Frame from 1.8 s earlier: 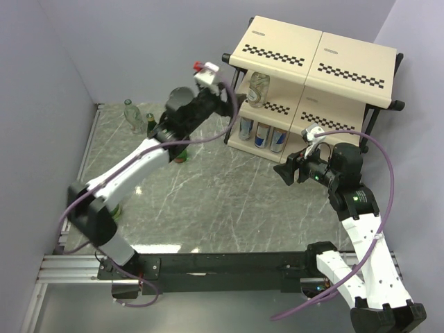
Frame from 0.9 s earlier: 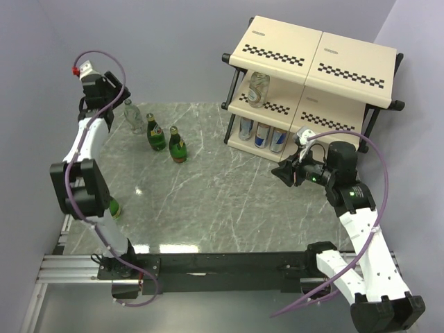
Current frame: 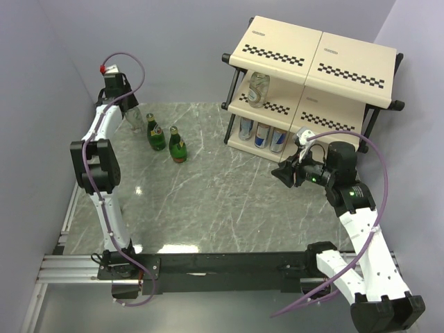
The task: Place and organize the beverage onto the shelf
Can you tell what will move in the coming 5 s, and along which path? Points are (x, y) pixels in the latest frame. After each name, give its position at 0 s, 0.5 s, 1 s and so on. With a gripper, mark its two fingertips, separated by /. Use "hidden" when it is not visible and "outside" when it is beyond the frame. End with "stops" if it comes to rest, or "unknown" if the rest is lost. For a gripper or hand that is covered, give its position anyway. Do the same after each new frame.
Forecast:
clear glass bottle: (133, 117) (134, 119) (128, 128) (134, 140) (154, 154) (193, 164) (227, 176) (240, 175) stops
robot's left gripper: (125, 105)/(134, 102) (126, 107)/(132, 105) (120, 114)/(126, 112) (124, 125)/(131, 123) (143, 141)/(150, 140) (190, 152)/(196, 153) (225, 164)/(230, 167) (240, 163)/(244, 168) (243, 156)/(252, 166) (227, 151)/(245, 167) (201, 176)/(219, 189)
robot's right gripper: (272, 171)/(278, 164) (272, 171)/(278, 164) (272, 171)/(279, 164) (273, 171)/(280, 164) (274, 171)/(281, 163) (274, 170)/(281, 163) (275, 169)/(282, 162) (275, 169)/(282, 162) (274, 169)/(282, 162) (268, 174)/(280, 162) (244, 176)/(254, 164)

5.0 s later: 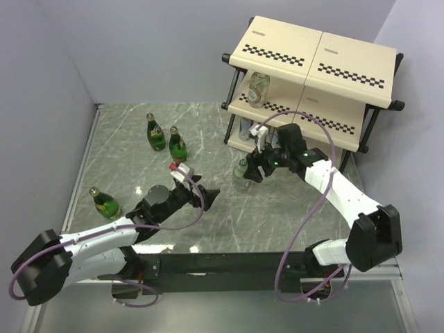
clear glass bottle: (242, 175) (242, 175) (244, 176) (246, 177) (247, 174) (246, 174) (245, 176) (240, 182) (239, 178) (259, 140) (275, 127)
robot's left gripper: (201, 176)/(219, 189) (199, 179)/(216, 192) (208, 174)/(225, 186) (229, 168)/(245, 182) (241, 169)/(255, 184) (245, 167)/(258, 180) (249, 168)/(259, 180) (241, 177)/(252, 188) (237, 174)/(248, 185) (258, 130)/(271, 142) (275, 112)/(289, 123)
robot's right gripper: (244, 176)/(253, 164) (235, 171)/(243, 161) (236, 164)/(241, 160) (241, 167)/(246, 164) (242, 163)/(247, 160) (241, 165)/(246, 161) (241, 165)/(247, 161) (238, 160)/(254, 147) (265, 149)/(284, 136) (303, 162)/(325, 157) (312, 174)/(316, 173)

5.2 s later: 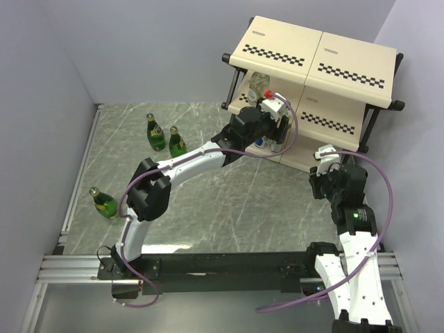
clear glass bottle: (280, 126) (278, 123) (279, 112) (283, 104) (284, 105) (283, 101) (283, 98) (282, 96) stops
robot's left gripper: (275, 113)/(289, 124) (274, 111)/(288, 122) (277, 100)/(292, 111) (280, 94)/(295, 105) (278, 96)/(294, 106) (278, 90)/(294, 100) (277, 88)/(293, 97) (276, 86)/(292, 95) (276, 86)/(292, 94) (275, 86)/(292, 94) (275, 79)/(294, 87)

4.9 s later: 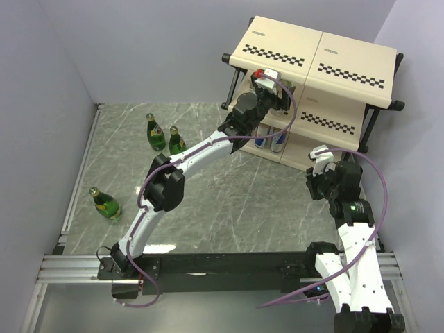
green glass bottle: (178, 146) (178, 146) (178, 146) (178, 146) (178, 146) (178, 146) (177, 146) (177, 146) (184, 152) (219, 169) (243, 163)
robot's left gripper: (275, 79)/(294, 88) (271, 80)/(293, 91) (250, 93)/(274, 107) (182, 134)/(208, 148) (134, 157)/(163, 163) (128, 155)/(157, 160) (129, 155)/(158, 160) (129, 155)/(158, 160) (131, 156)/(160, 162) (161, 157)/(185, 168) (200, 144)/(216, 158)
robot's right gripper: (307, 183)/(309, 182) (307, 183)/(309, 182) (302, 185)/(311, 181) (274, 203)/(285, 187) (206, 176)/(211, 161) (172, 144)/(186, 134) (166, 136)/(178, 128) (168, 135)/(174, 131) (172, 140)/(176, 135) (206, 163)/(209, 156) (234, 145)/(238, 138)

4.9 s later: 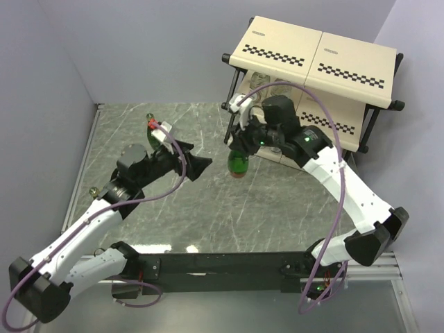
green glass bottle: (239, 159) (257, 175) (254, 164) (255, 151) (257, 147) (257, 146) (257, 145) (256, 144) (257, 143) (255, 144) (255, 131)
robot's left gripper: (193, 146)/(211, 160) (208, 149)/(223, 165) (233, 154)/(247, 171) (245, 136)/(258, 155) (252, 141)/(263, 162) (255, 138)/(265, 159) (256, 141)/(266, 160) (257, 139)/(267, 158) (259, 140)/(268, 157) (256, 145)/(265, 161) (253, 144)/(263, 159)
robot's right gripper: (230, 146)/(234, 139) (248, 163)/(253, 157) (247, 149)/(253, 143) (251, 134)/(256, 128) (252, 130)/(258, 124) (256, 126)/(262, 122) (256, 124)/(262, 120) (256, 124)/(262, 119) (256, 122)/(262, 118) (252, 118)/(268, 105) (276, 110)/(298, 95)

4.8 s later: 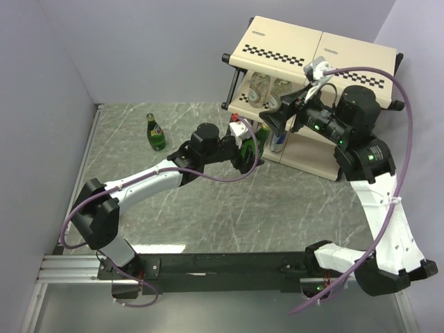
green glass bottle: (255, 144) (254, 103) (256, 62) (256, 43) (256, 31) (255, 31) (253, 31) (253, 31) (241, 20) (211, 63) (210, 115)
robot's left gripper: (254, 146)/(264, 161) (253, 117)/(266, 132) (254, 64)/(270, 77) (254, 45)/(272, 58) (255, 31)/(274, 42) (252, 30)/(272, 41) (250, 27)/(270, 36) (250, 27)/(270, 36) (246, 18)/(267, 29) (211, 43)/(230, 60) (222, 148)/(232, 163)
robot's right gripper: (261, 112)/(281, 97) (293, 129)/(317, 115) (272, 186)/(285, 171) (270, 189)/(281, 173) (270, 188)/(281, 173) (270, 188)/(281, 173) (270, 188)/(281, 173) (270, 188)/(281, 173) (270, 188)/(281, 173) (271, 190)/(280, 170) (264, 170)/(269, 144)

